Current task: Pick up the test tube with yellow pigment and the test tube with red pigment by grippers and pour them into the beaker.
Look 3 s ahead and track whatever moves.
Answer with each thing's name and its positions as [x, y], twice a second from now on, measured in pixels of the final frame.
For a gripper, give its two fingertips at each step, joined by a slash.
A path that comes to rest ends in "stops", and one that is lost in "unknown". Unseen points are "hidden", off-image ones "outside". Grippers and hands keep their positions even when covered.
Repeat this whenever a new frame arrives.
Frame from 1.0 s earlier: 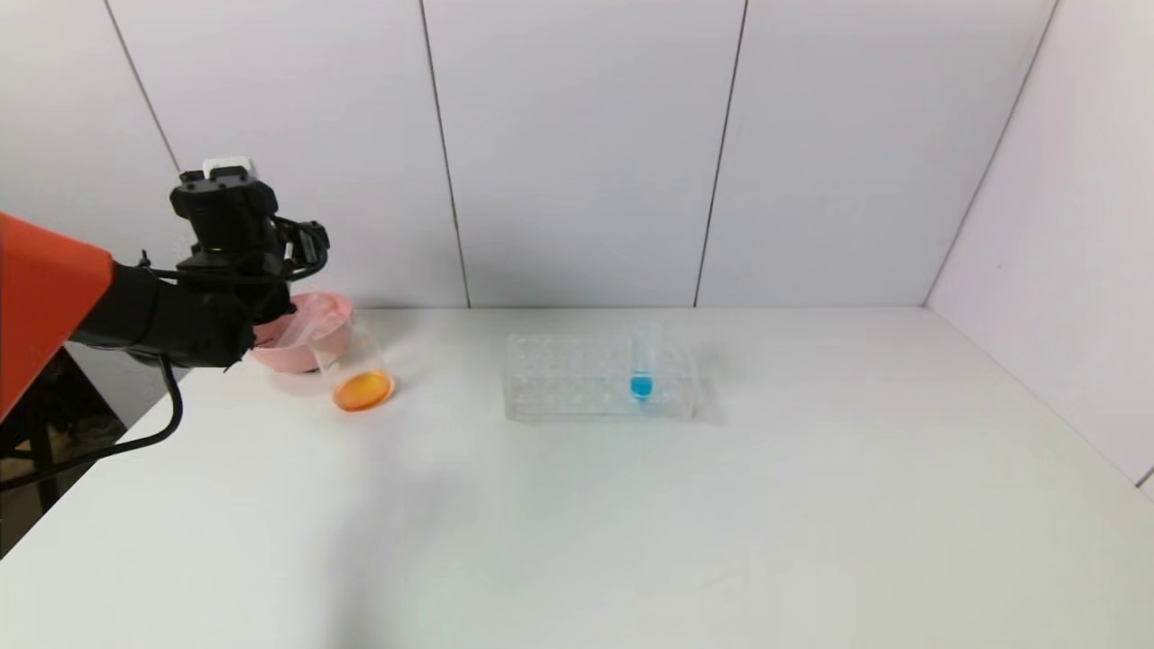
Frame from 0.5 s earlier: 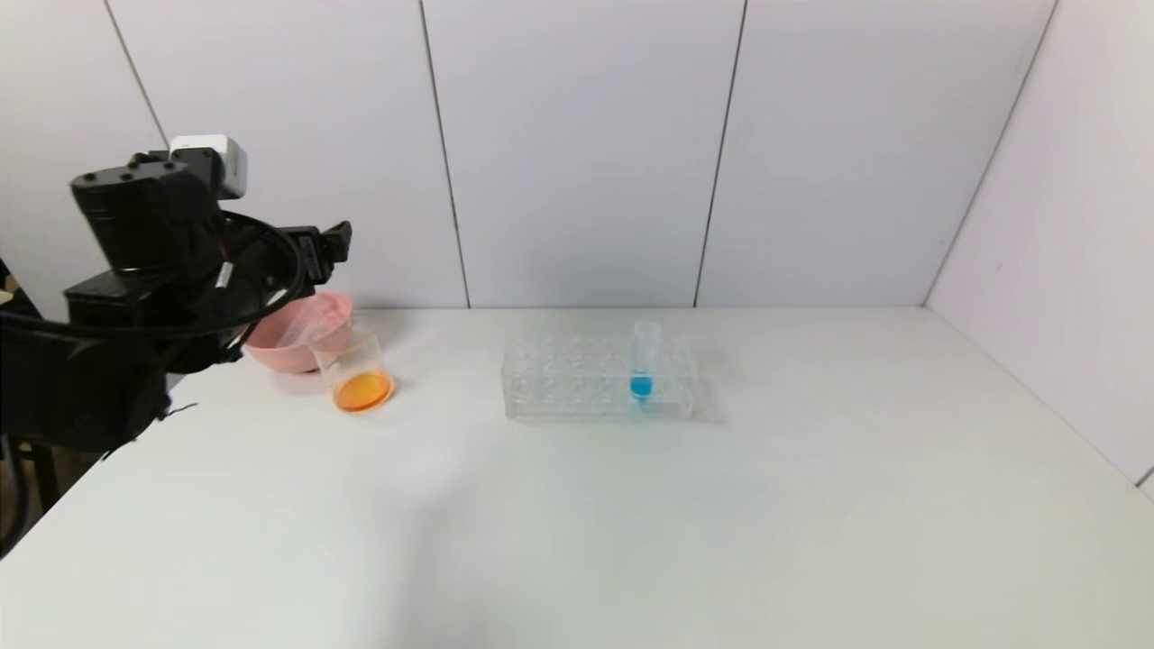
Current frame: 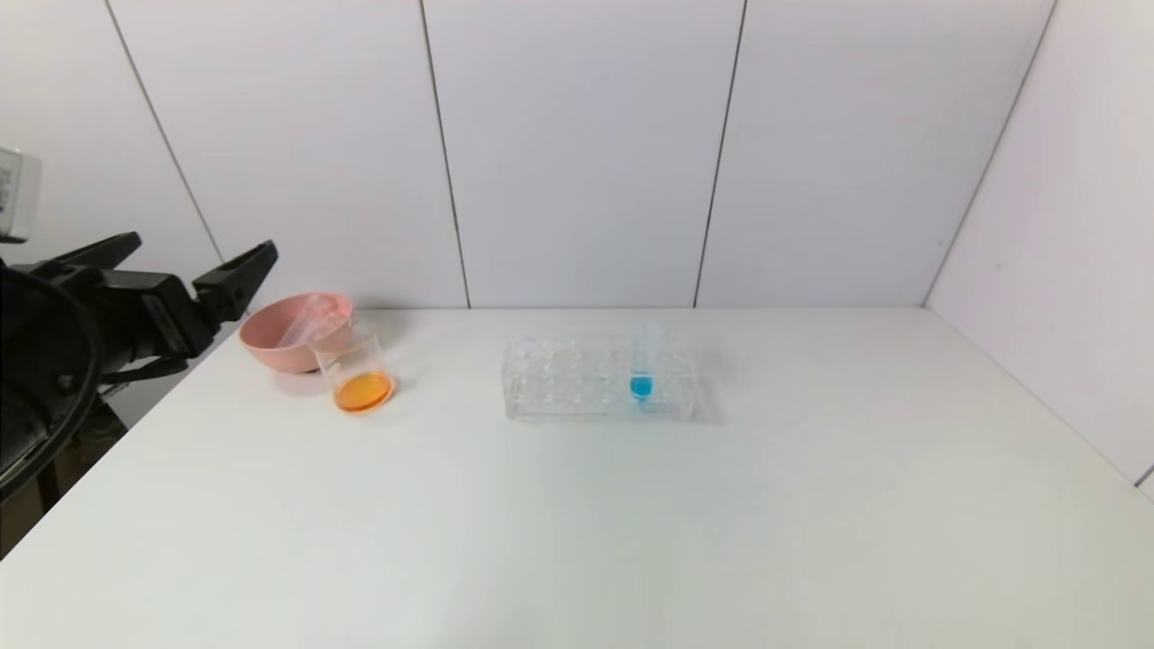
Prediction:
robot's left gripper: [133, 242]/[256, 248] outside/[94, 304] outside outside outside outside outside

